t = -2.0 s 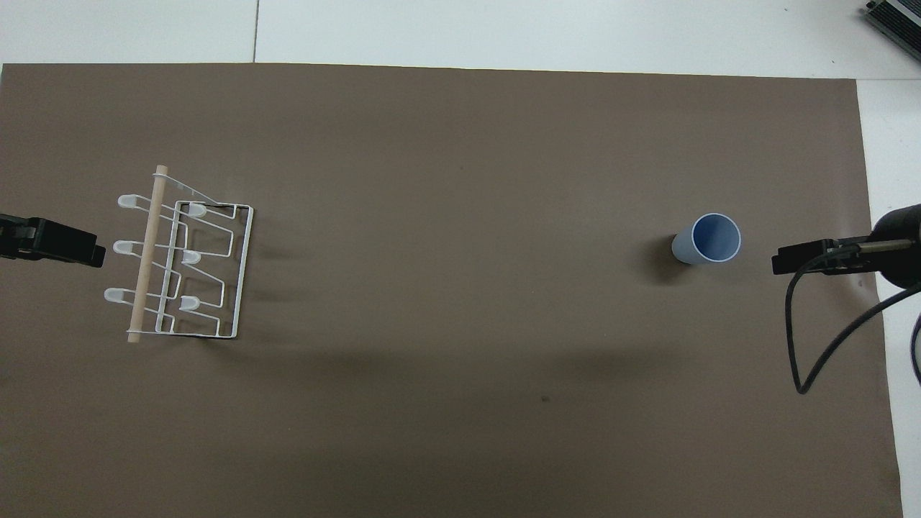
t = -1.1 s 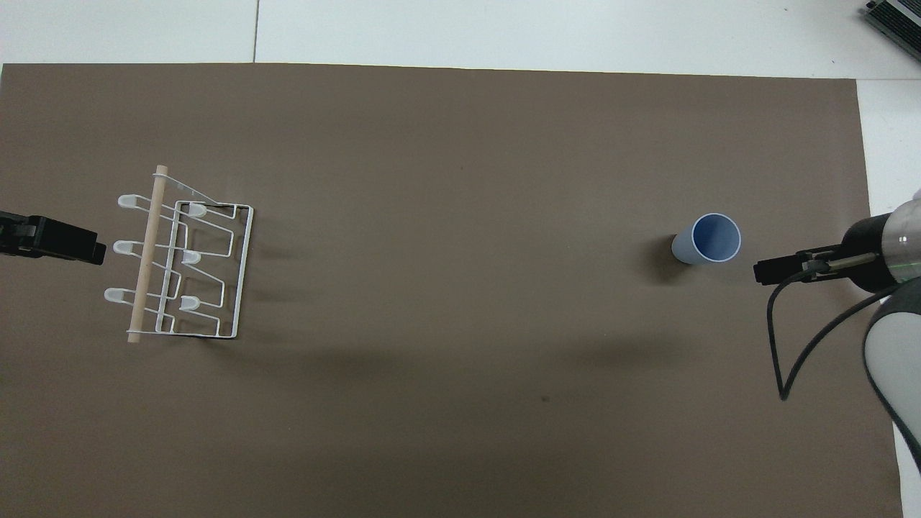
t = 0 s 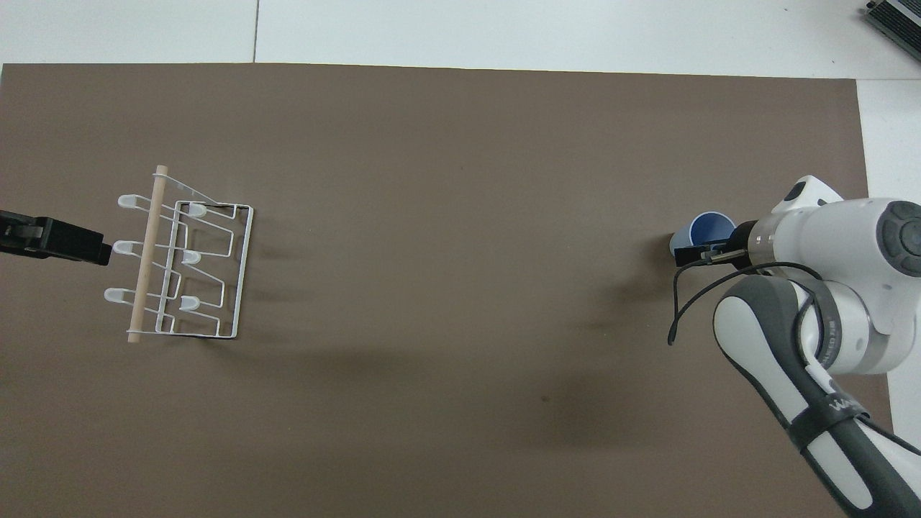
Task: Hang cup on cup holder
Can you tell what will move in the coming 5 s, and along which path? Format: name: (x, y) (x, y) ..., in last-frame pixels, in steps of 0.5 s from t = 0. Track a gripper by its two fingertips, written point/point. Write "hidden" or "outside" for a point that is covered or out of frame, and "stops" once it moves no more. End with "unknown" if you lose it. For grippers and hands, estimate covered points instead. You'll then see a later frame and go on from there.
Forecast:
blue plastic cup: (704, 237) (692, 230) (691, 230) (691, 230) (691, 230) (689, 232) (690, 233) (714, 232) (755, 227) (630, 248) (494, 252)
robot's right gripper: (733, 246)/(681, 254) (719, 239)/(667, 249) (716, 234)/(664, 244) (710, 232)/(658, 243) (692, 232)/(649, 242) (673, 236)/(664, 238) (674, 238)/(671, 239) (723, 227)/(720, 227) (740, 232)/(737, 233) (628, 229)/(626, 227) (485, 222)/(483, 218)

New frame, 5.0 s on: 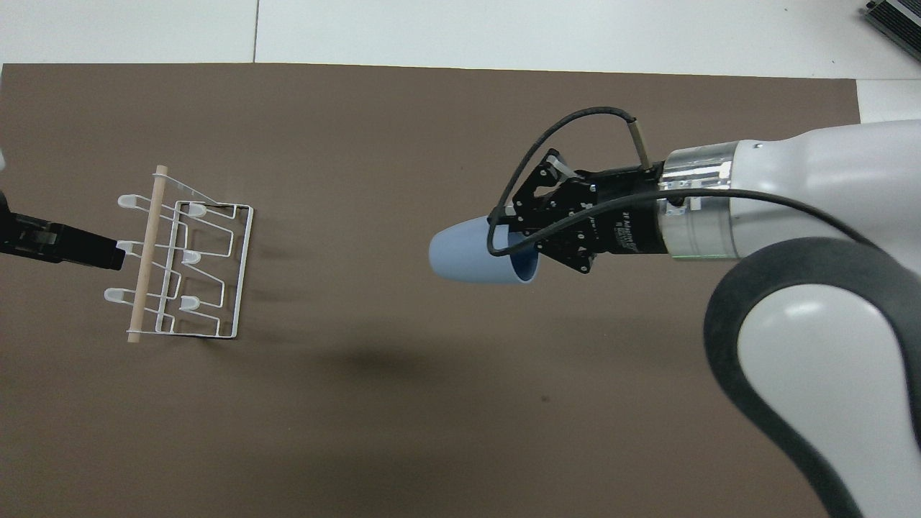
blue plastic cup: (482, 252) (429, 267) (387, 285) (379, 283) (377, 282) (378, 282) (381, 279) (361, 275) (253, 247) (199, 237) (159, 223)
robot's left gripper: (116, 259)/(40, 242) (141, 282)/(88, 229) (191, 294)/(178, 215) (302, 313)/(298, 230) (353, 319)/(348, 238) (372, 306)/(368, 243) (379, 309)/(374, 246) (355, 307)/(350, 245) (227, 281)/(220, 222) (131, 253)/(130, 191) (91, 228)/(99, 168)
robot's right gripper: (474, 223)/(472, 220) (421, 237)/(419, 233) (403, 247)/(401, 242) (395, 244)/(394, 239) (395, 244)/(394, 239) (398, 244)/(396, 239) (399, 255)/(392, 230) (405, 266)/(391, 217) (424, 250)/(405, 207) (506, 207)/(479, 182) (614, 203)/(577, 199)

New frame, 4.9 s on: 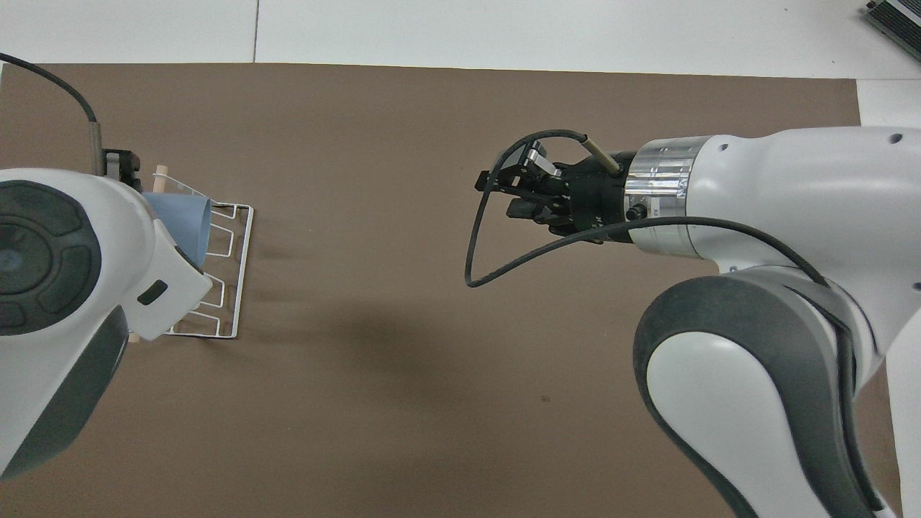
blue plastic cup: (168, 229) (122, 198) (128, 217) (154, 212) (153, 209) (151, 205) (149, 201) (159, 202) (176, 206) hidden (216, 219)
robot's left gripper: (90, 235)/(95, 174) (114, 224)/(125, 168) (113, 240)/(121, 186) (137, 232)/(145, 181) (137, 231)/(145, 179) (135, 226)/(143, 174) (133, 222)/(141, 171) (128, 222)/(136, 170) (130, 225)/(141, 159) (132, 233)/(130, 164) (107, 281)/(63, 214)
robot's right gripper: (595, 204)/(559, 197) (688, 204)/(649, 208) (721, 224)/(681, 229) (733, 235)/(687, 241) (744, 238)/(687, 244) (763, 236)/(693, 242) (765, 239)/(695, 240) (765, 238)/(695, 240) (764, 239)/(693, 240) (776, 238)/(706, 238) (777, 238)/(706, 238)

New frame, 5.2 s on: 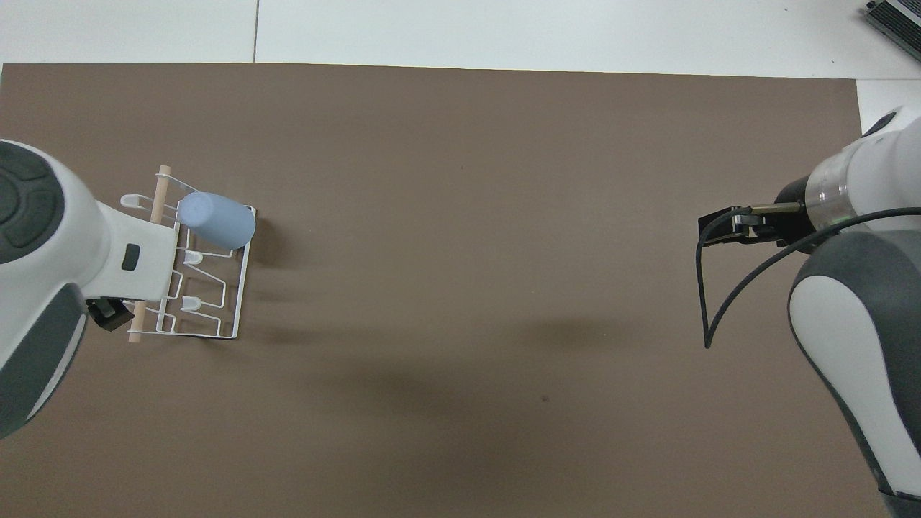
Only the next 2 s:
robot's left gripper: (105, 297)/(53, 233) (114, 293)/(53, 235) (55, 266)/outside (55, 251)/outside (32, 269)/outside

